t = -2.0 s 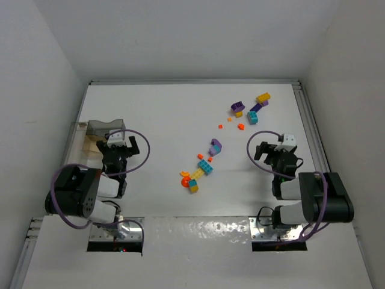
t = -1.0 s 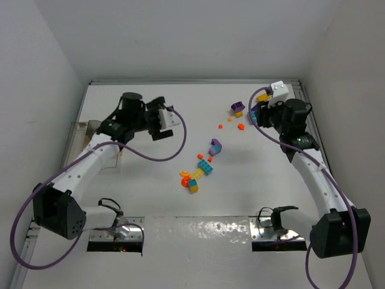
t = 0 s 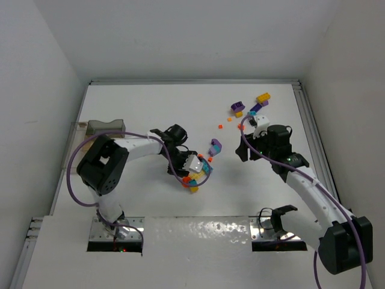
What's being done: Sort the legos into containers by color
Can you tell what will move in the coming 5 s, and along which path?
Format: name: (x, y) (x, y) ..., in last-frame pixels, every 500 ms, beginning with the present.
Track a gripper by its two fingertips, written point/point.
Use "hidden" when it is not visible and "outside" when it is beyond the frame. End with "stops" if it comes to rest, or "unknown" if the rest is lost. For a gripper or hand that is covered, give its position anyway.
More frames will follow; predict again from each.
robot's left gripper: (188, 167)/(183, 176) (186, 171)/(186, 173) (176, 143)/(176, 145) (85, 103)/(87, 103) (77, 135)/(78, 135) (77, 136)/(81, 136) (73, 126)/(81, 127) (136, 113)/(141, 119) (140, 123)/(146, 128) stops
robot's right gripper: (237, 150)/(248, 146) (240, 150)/(252, 145) (240, 149)/(252, 145) (230, 135)/(240, 132) (215, 125)/(225, 122) (217, 125)/(226, 122) (217, 127)/(228, 123) (204, 168)/(213, 157) (190, 193)/(200, 182) (184, 184)/(197, 176) (187, 185)/(197, 179)

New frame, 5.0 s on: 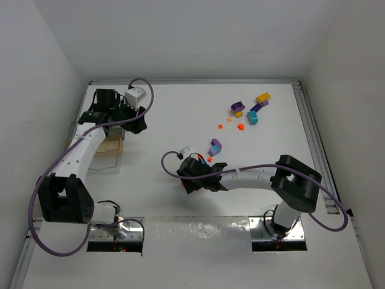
small yellow lego brick: hidden hidden (181, 141) (165, 127) (156, 118) hidden hidden (76, 128) (73, 136) hidden hidden
robot's left gripper: (138, 121)/(145, 126) (139, 122)/(146, 127) (145, 115)/(156, 127) (150, 112)/(161, 125) (159, 116)/(162, 120) (156, 120)/(159, 125) (132, 106)/(138, 108) (69, 126)/(75, 124) (67, 135)/(72, 133) (65, 137)/(80, 131) (105, 106)/(118, 114)
robot's right gripper: (187, 185)/(197, 179) (189, 182)/(194, 179) (179, 114)/(185, 115) (163, 110)/(168, 111) (158, 112)/(164, 113) (162, 110)/(168, 111) (186, 99)/(191, 99) (184, 114)/(189, 114) (178, 126)/(184, 124) (175, 129)/(180, 127) (168, 122)/(173, 120)

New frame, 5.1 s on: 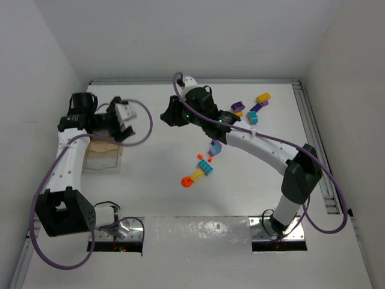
small teal lego brick: hidden hidden hidden (137, 129) (111, 122) (107, 124) (115, 129) (119, 129) stops
robot's left gripper: (127, 115)/(134, 132) (145, 122)/(145, 136) (144, 124)/(145, 130) (138, 127)/(139, 130) (102, 112)/(106, 112) (102, 120)/(105, 119) (100, 124)/(110, 123) (143, 110)/(149, 118) (183, 163)/(184, 172) (182, 176)/(181, 184) (184, 176)/(184, 183)
robot's right gripper: (163, 116)/(168, 114) (148, 126)/(153, 125) (138, 125)/(143, 124) (151, 117)/(166, 116) (181, 114)/(198, 113) (184, 119)/(200, 118) (185, 120)/(202, 118) (200, 150)/(214, 141) (229, 153)/(245, 150) (231, 155)/(247, 152) (231, 156)/(247, 153)

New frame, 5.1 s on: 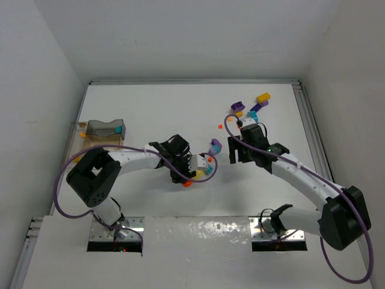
round orange lego piece: (186, 182) (182, 175) (156, 149) (109, 129) (108, 136) (112, 145) (115, 149) hidden (115, 149) hidden hidden
long yellow lego plate: (197, 175) (197, 175) (197, 175) (197, 175) (197, 175) (197, 175) (197, 175) (197, 175) (197, 175) (200, 169) (203, 161)
long teal lego brick: (205, 167) (205, 167) (205, 167) (205, 167) (205, 167) (205, 167) (205, 167) (205, 167) (205, 167) (207, 161) (210, 153)
robot's left gripper: (185, 175)/(185, 181) (184, 177)/(184, 179) (160, 146)/(161, 148) (101, 128)/(103, 128) (105, 134)/(106, 135) (109, 142)/(111, 149) (110, 105)/(119, 121) (189, 162)/(191, 180) (189, 169)/(196, 186) (195, 171)/(197, 176) (193, 170)/(195, 174)
robot's right gripper: (231, 156)/(247, 153) (232, 155)/(248, 153) (230, 153)/(246, 151) (217, 136)/(231, 133) (219, 143)/(234, 140) (221, 143)/(236, 140) (222, 144)/(237, 141) (227, 151)/(242, 150) (232, 155)/(247, 155) (233, 159)/(247, 159) (218, 160)/(230, 157)

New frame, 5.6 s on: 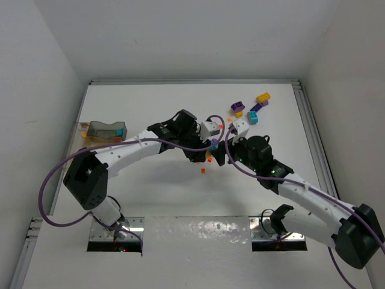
long yellow lego plate: (206, 153) (206, 152) (205, 155) (204, 158) hidden hidden (76, 137) (77, 142) stops
long teal lego brick: (213, 144) (212, 143) (215, 138) (218, 133) (220, 133) (211, 126) (202, 126) (200, 128) (193, 130) (182, 131) (177, 129)
robot's left gripper: (202, 155)/(204, 158) (202, 153)/(205, 157) (203, 151)/(206, 155) (193, 162)/(195, 166) (156, 128)/(160, 131) (65, 120)/(71, 121) (68, 135)/(74, 135) (64, 132)/(81, 133) (99, 101)/(111, 112) (169, 119)/(172, 136) (172, 121)/(173, 132)
robot's right gripper: (212, 150)/(224, 143) (209, 150)/(220, 144) (212, 148)/(218, 145) (218, 137)/(224, 135) (228, 136)/(234, 135) (212, 132)/(217, 130) (201, 132)/(207, 129) (202, 133)/(207, 130) (197, 132)/(202, 129) (182, 137)/(186, 136) (175, 133)/(179, 133)

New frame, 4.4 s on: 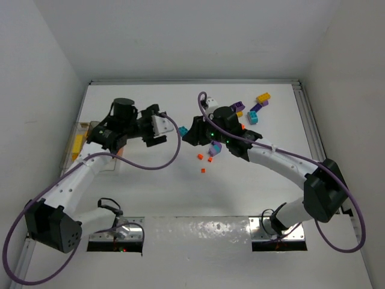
long teal lego brick: (184, 132) (178, 129) hidden hidden hidden (100, 124) (104, 127) (108, 131) (108, 133) hidden (108, 133)
robot's left gripper: (162, 117)/(165, 134) (172, 121)/(173, 134) (172, 127)/(172, 131) (151, 128)/(153, 131) (104, 130)/(107, 128) (102, 124)/(104, 121) (107, 131)/(108, 128) (105, 130)/(109, 122) (135, 98)/(142, 99) (190, 133)/(191, 147) (199, 149)/(194, 160)
robot's right gripper: (184, 136)/(189, 135) (176, 134)/(180, 133) (175, 131)/(179, 131) (187, 124)/(203, 123) (201, 124)/(218, 123) (203, 128)/(220, 127) (203, 127)/(220, 126) (203, 128)/(219, 126) (212, 142)/(226, 140) (240, 146)/(257, 148) (242, 151)/(259, 154)

